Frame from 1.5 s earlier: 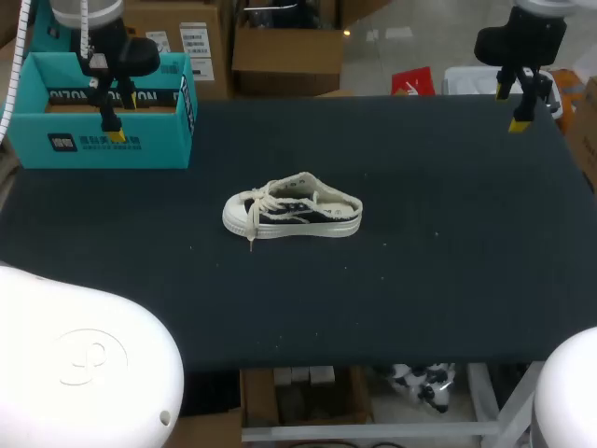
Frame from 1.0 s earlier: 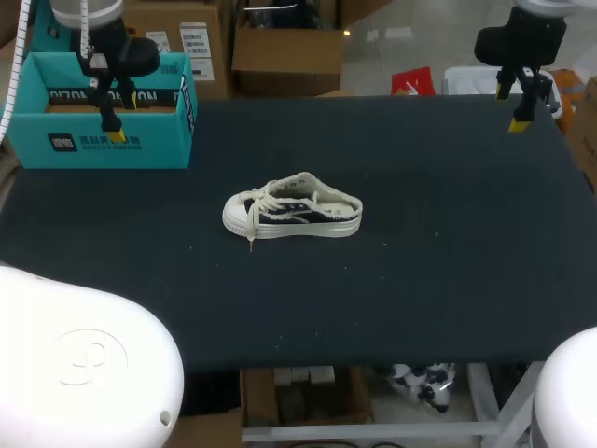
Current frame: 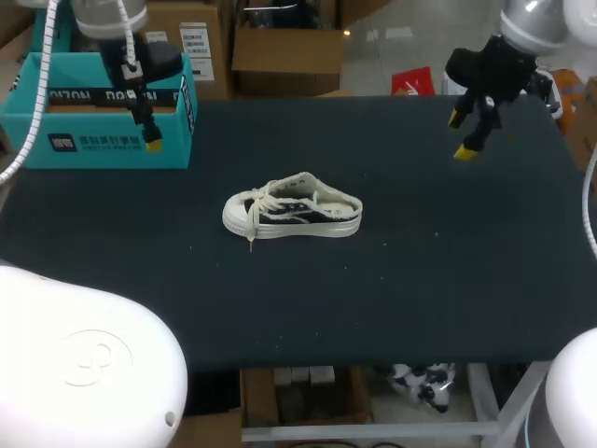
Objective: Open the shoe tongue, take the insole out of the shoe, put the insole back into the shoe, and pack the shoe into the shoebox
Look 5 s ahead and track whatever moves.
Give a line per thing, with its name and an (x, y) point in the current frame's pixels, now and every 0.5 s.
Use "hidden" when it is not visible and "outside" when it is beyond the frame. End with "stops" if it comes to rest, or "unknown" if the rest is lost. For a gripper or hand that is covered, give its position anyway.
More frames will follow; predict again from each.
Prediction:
robot's left gripper: (148, 130) (155, 129) (162, 135) (207, 148) (240, 159) (254, 165) (263, 166) (277, 171) (295, 179) (306, 192) (303, 198)
robot's right gripper: (459, 137) (423, 167) (419, 165) (392, 193) (368, 213) (356, 216) (345, 216) (340, 217) stops

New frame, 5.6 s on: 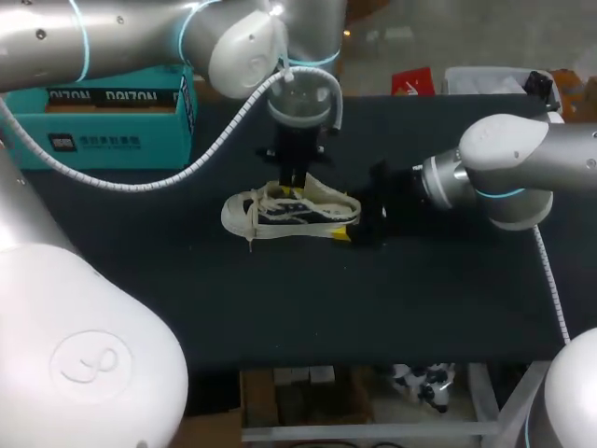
robot's left gripper: (292, 189) (260, 179) (239, 190) (236, 171) (247, 146) (292, 146) (302, 169) (300, 191) (299, 211) (300, 214) (301, 220)

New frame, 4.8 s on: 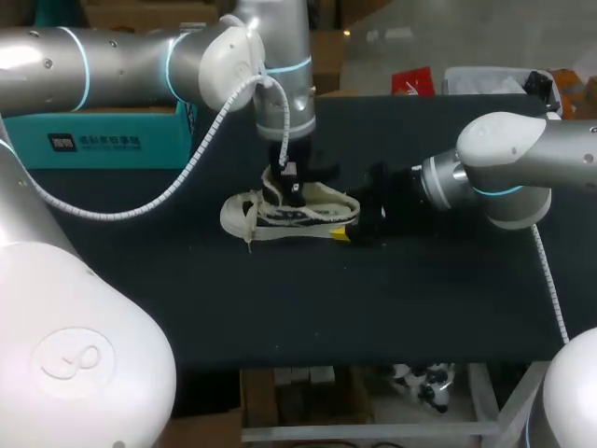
blue and white insole: (293, 214) (293, 214) (293, 214) (293, 214) (293, 212) (294, 209) (295, 208) (296, 206) (300, 202) (304, 198) (306, 198)
robot's left gripper: (300, 218) (302, 222) (302, 221) (303, 218) (303, 212) (303, 204) (306, 202) (313, 194) (315, 188) stops

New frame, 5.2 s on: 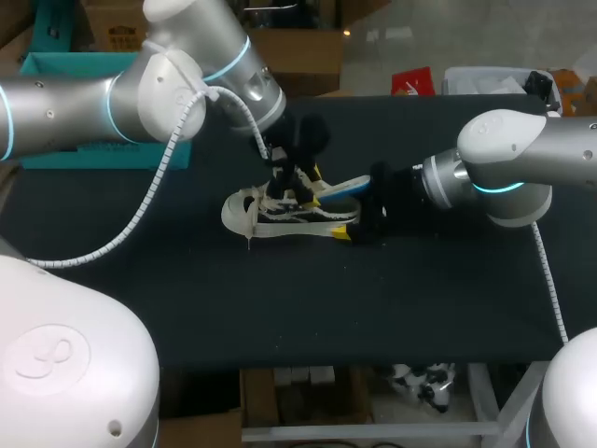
blue and white insole: (307, 199) (307, 199) (313, 192) (323, 181) (333, 170) (337, 152) (328, 136) (301, 134) (251, 142) (229, 150) (227, 153)
robot's left gripper: (315, 187) (325, 195) (332, 191) (337, 182) (345, 158) (348, 137) (338, 110) (305, 109) (254, 115) (230, 122) (227, 125)
robot's right gripper: (340, 217) (340, 217) (340, 217) (340, 217) (340, 217) (358, 216) (373, 188) (350, 167) (324, 166) (314, 171) (314, 175)

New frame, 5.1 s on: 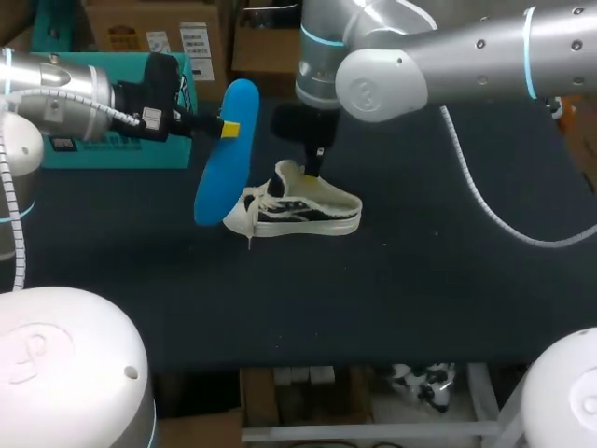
black and white canvas shoe: (292, 206) (305, 203) (321, 205) (327, 207) (327, 206) (331, 209) (340, 217) (344, 221) stops
blue and white insole: (227, 154) (241, 139) (253, 111) (258, 90) (260, 74) (262, 67) (264, 65) (270, 65) (277, 70) (277, 95) (264, 120)
robot's left gripper: (228, 126) (238, 113) (250, 77) (254, 49) (254, 36) (258, 35) (258, 35) (263, 20) (266, 37) (267, 54) (256, 91)
robot's right gripper: (313, 175) (323, 176) (341, 179) (346, 191) (345, 197) (353, 194) (361, 193) (378, 185) (383, 182) stops

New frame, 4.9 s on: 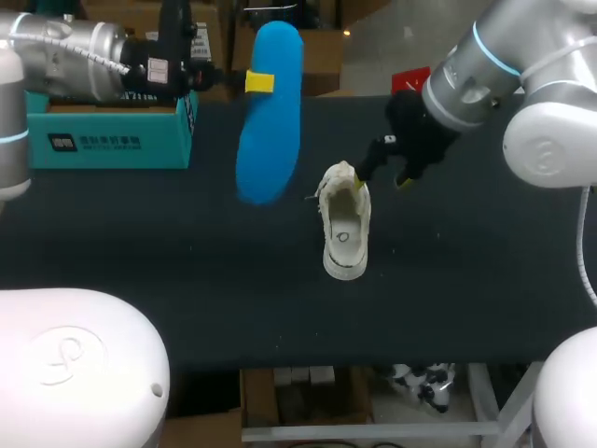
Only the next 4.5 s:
blue and white insole: (270, 115) (243, 141) (242, 143) (270, 155) (295, 167) (312, 178) (330, 188) (336, 194) (341, 197) (346, 204)
robot's left gripper: (263, 81) (241, 111) (241, 114) (270, 135) (283, 152) (300, 169) (318, 183) (326, 192) (325, 195) (292, 163)
robot's right gripper: (383, 181) (372, 187) (373, 189) (391, 186) (385, 190) (364, 201) (359, 211) (354, 214) (354, 214) (362, 215)

